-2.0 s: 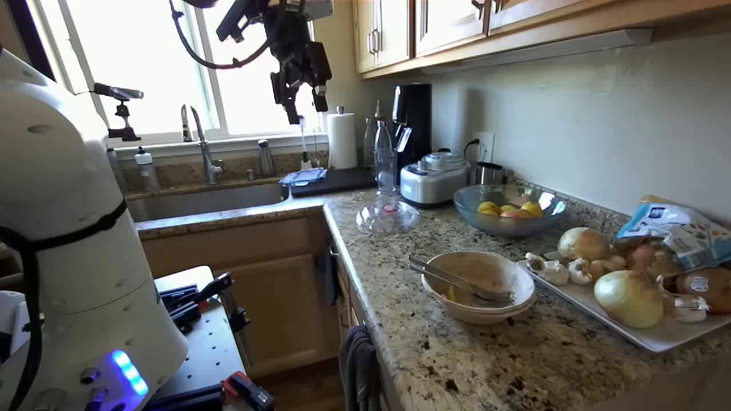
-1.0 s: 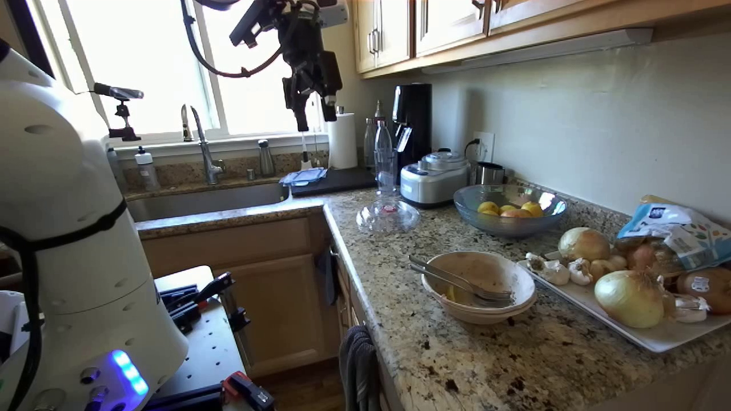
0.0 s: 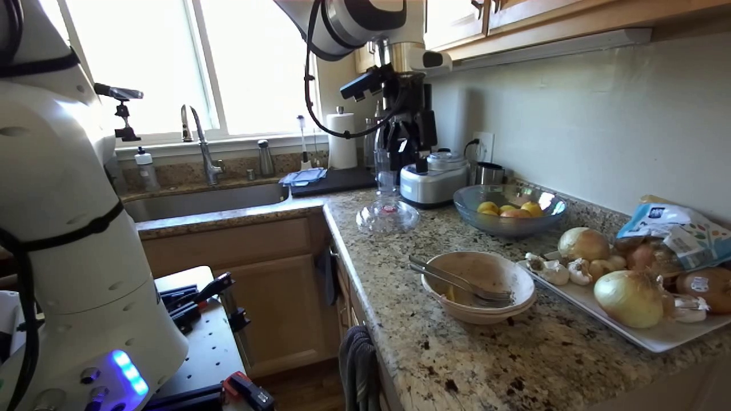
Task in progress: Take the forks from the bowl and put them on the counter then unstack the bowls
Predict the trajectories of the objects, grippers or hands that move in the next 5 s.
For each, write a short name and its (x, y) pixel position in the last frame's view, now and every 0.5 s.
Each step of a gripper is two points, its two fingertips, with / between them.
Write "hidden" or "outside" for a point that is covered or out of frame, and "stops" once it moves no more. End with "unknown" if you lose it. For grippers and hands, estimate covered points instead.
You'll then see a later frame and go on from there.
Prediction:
silver fork: (466, 283) (466, 283) (466, 283) (466, 283) (466, 283) (465, 282) (461, 281) (452, 278) (456, 278) (466, 273) (461, 244)
stained cream bowl: (479, 283) (479, 283) (479, 283) (479, 283) (478, 283) (477, 282) (472, 283) (463, 287) (467, 286) (479, 283) (481, 285)
cream bowl: (479, 291) (479, 291) (479, 291) (479, 291) (478, 291) (477, 290) (472, 291) (463, 293) (467, 293) (479, 290) (482, 292)
gripper: (423, 171)/(398, 170) (425, 176)/(403, 174) (438, 222)/(430, 212) (447, 253)/(452, 236) (449, 269)/(462, 252) (444, 276)/(460, 260) (445, 279)/(455, 269) (446, 278)/(453, 271) (450, 275)/(455, 270) (459, 274)/(460, 272) (466, 259)/(467, 257)

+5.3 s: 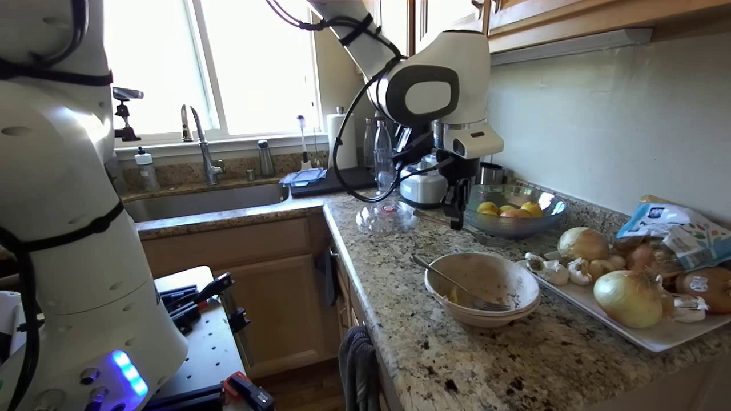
silver fork: (457, 225) (428, 219) (398, 213) (394, 223) (405, 232) (411, 235) stops
gripper: (457, 229)/(459, 227) (419, 199)/(419, 198) (391, 206)/(390, 205) (396, 223)/(395, 222) (405, 232)/(404, 231) (413, 229)/(407, 225) (431, 202)/(419, 195) (466, 199)/(456, 190) (469, 231)/(470, 219) (450, 255)/(461, 240) (434, 278)/(452, 263)

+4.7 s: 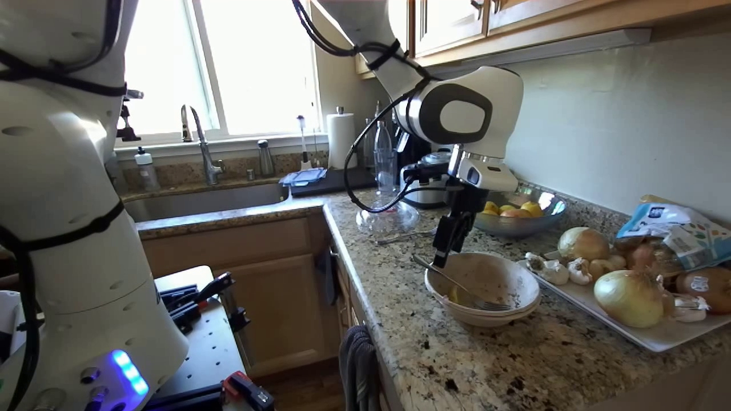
silver fork: (463, 288) (463, 288) (463, 288) (461, 287) (459, 287) (472, 274) (457, 220) (426, 201) (407, 211) (408, 228) (415, 236)
gripper: (441, 266)/(455, 252) (435, 283)/(454, 268) (442, 291)/(461, 274) (445, 291)/(456, 282) (451, 287)/(452, 286) (460, 274)/(461, 273) (457, 228)/(457, 226) (424, 197)/(424, 196) (406, 215)/(405, 214) (408, 232)/(407, 231) (413, 241)/(412, 240)

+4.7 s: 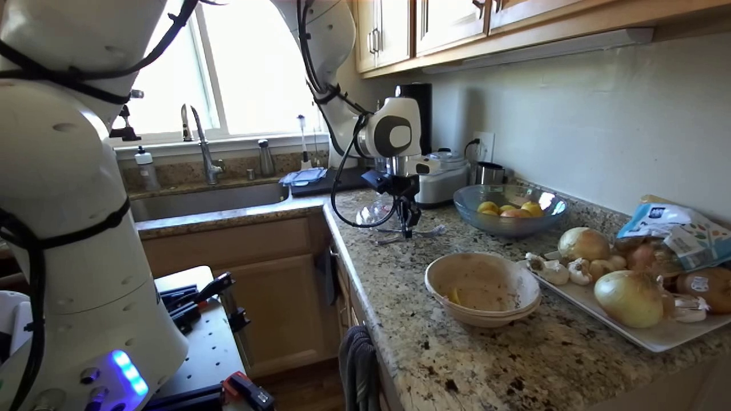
gripper: (408, 236)/(407, 235) (417, 240)/(416, 240) (425, 234)/(417, 228) (429, 215)/(415, 206) (448, 221)/(433, 215) (453, 244)/(438, 239) (458, 258)/(447, 254) (454, 261)/(451, 259) (452, 261)/(451, 260) (449, 254)/(448, 254) (444, 241)/(443, 240)

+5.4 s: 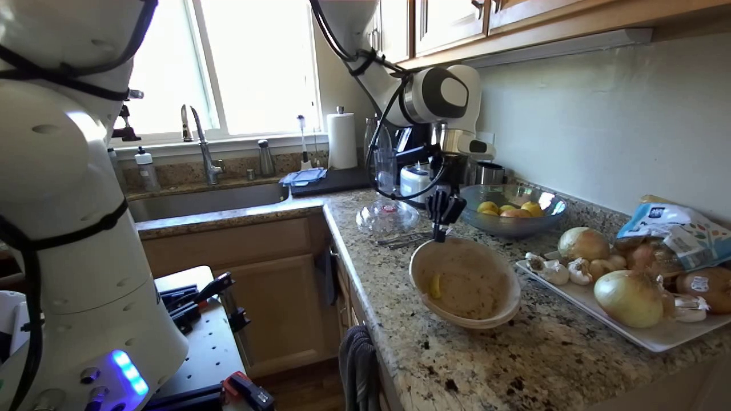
stained cream bowl: (465, 282) (479, 278) (484, 271) (478, 277) (472, 280) stops
cream bowl: (467, 290) (480, 288) (485, 282) (478, 285) (472, 287) stops
gripper: (440, 241)/(439, 241) (449, 236)/(447, 237) (452, 230)/(450, 230) (442, 242)/(440, 243) (433, 237)/(423, 239) (451, 224)/(440, 223) (476, 248)/(473, 237) (478, 251)/(475, 239) (513, 274)/(505, 258) (522, 296)/(504, 272) (514, 300)/(502, 283)

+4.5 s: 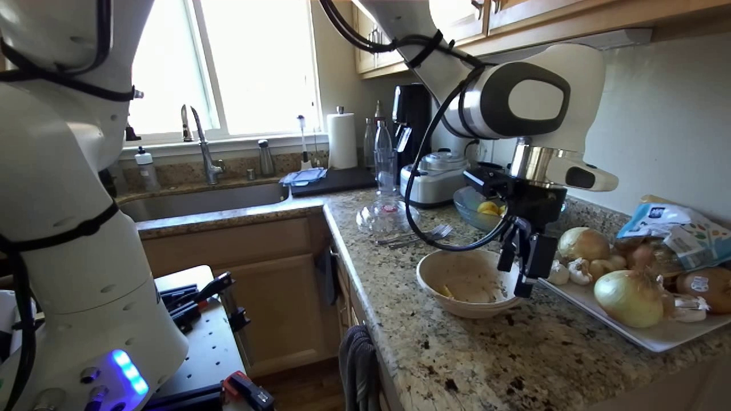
stained cream bowl: (472, 280) (471, 280) (471, 280) (472, 278) (473, 276) (480, 276) (494, 276) (495, 276) (490, 280) (489, 284) (488, 287)
cream bowl: (472, 287) (471, 287) (471, 287) (471, 286) (471, 285) (477, 285) (491, 284) (493, 284) (489, 287) (488, 291) (488, 293)
gripper: (523, 295)/(505, 272) (515, 300)/(502, 283) (505, 312)/(496, 298) (506, 318)/(492, 297) (501, 310)/(497, 304) (505, 304)/(502, 301) (528, 299)/(524, 296) (527, 291)/(523, 289) (510, 299)/(507, 297) (511, 301)/(502, 298) (509, 305)/(499, 301)

